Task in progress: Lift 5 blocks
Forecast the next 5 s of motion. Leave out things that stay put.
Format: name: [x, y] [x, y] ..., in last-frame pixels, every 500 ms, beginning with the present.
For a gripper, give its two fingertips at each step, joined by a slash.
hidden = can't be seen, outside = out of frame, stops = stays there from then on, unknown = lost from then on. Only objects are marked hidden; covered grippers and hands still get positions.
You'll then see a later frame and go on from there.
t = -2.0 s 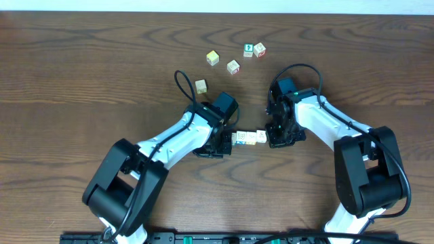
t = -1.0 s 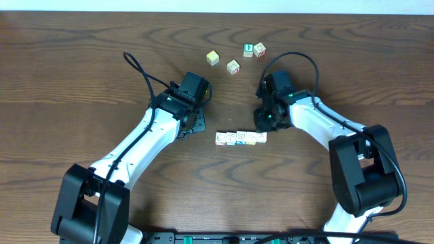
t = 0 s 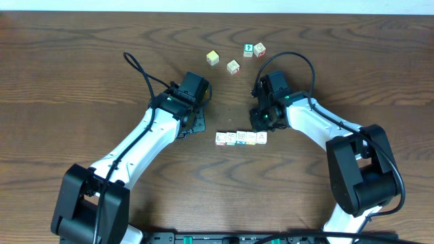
robot's right gripper: [256, 123]/[256, 123] [248, 122]/[248, 122] [240, 126]/[240, 126] [241, 128]/[241, 128] [241, 129]/[241, 129] [243, 126]/[243, 126] [256, 125]/[256, 125] [255, 125]/[255, 125] [253, 127]/[253, 127] stops

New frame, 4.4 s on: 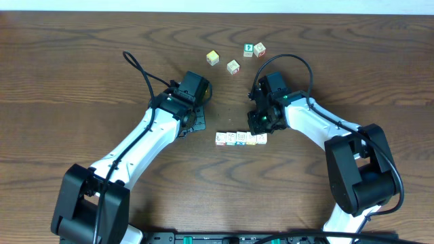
robot's left gripper: [196, 113]/[197, 113] [195, 113]/[197, 113] [195, 109]/[196, 109] [201, 116]/[202, 116] [212, 121]/[213, 121] [210, 129]/[211, 130] [221, 135]/[222, 135] stops
robot's right gripper: [253, 128]/[253, 128] [253, 128]/[253, 128] [256, 125]/[256, 125] [289, 135]/[289, 135] [270, 139]/[270, 139] [267, 139]/[267, 139] [266, 140]/[266, 140] [264, 139]/[264, 139] [262, 138]/[262, 138] [266, 137]/[266, 137] [262, 136]/[262, 136]

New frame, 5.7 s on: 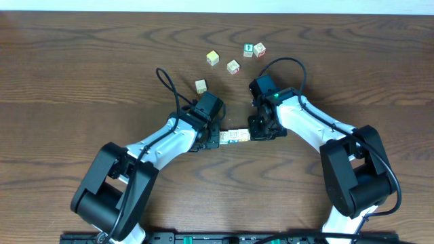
white block with red side: hidden hidden hidden hidden hidden hidden [214, 128] [215, 126] [215, 123] [215, 121] [215, 119]
white picture block: [224, 138] [222, 137] [222, 136] [223, 136] [223, 134] [224, 131] [225, 128] [225, 125] [226, 122] [226, 119] [226, 118]
white block with blue side: [233, 136] [232, 136] [232, 135] [233, 134] [234, 133] [234, 129] [235, 126] [235, 123] [236, 120] [236, 118] [237, 117]
white block with yellow side: [243, 135] [242, 134] [242, 133] [243, 133] [244, 131] [244, 128] [245, 124] [246, 122] [247, 119] [248, 117] [248, 116]
white letter block: [254, 134] [253, 134] [252, 133] [253, 132] [254, 131] [255, 127] [255, 123] [257, 120] [258, 118] stops
robot's left gripper: [216, 134]/[217, 134] [215, 133]/[216, 134] [215, 132]/[216, 132] [216, 131]/[217, 131] [218, 131]/[219, 131] [219, 126]/[220, 126] [219, 123]/[220, 123] [219, 119]/[220, 119] [219, 116]/[220, 116] [219, 114]/[220, 114] [219, 112]/[220, 112]
robot's right gripper: [258, 137]/[258, 137] [256, 137]/[256, 137] [256, 135]/[256, 135] [257, 135]/[257, 135] [257, 134]/[257, 134] [259, 128]/[259, 128] [259, 126]/[259, 126] [260, 122]/[260, 122] [261, 120]/[261, 120] [262, 119]/[262, 119] [263, 115]/[263, 115]

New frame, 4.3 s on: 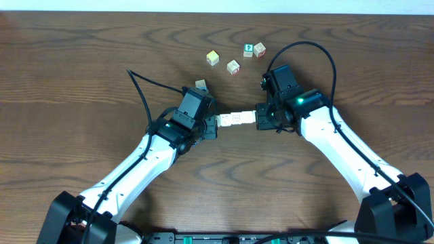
robot's left gripper: [219, 114]/[220, 114] [219, 114]/[220, 114] [219, 110]/[220, 110] [219, 109]/[220, 110] [219, 107]/[220, 107] stops

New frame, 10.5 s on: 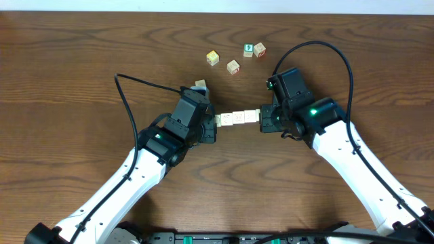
robot's right gripper: [266, 118]/[266, 118] [265, 119]/[265, 119] [265, 122]/[265, 122] [263, 124]/[263, 124] [264, 124]/[264, 124] [263, 125]/[263, 125] [264, 123]/[264, 123] [262, 124]/[262, 124] stops

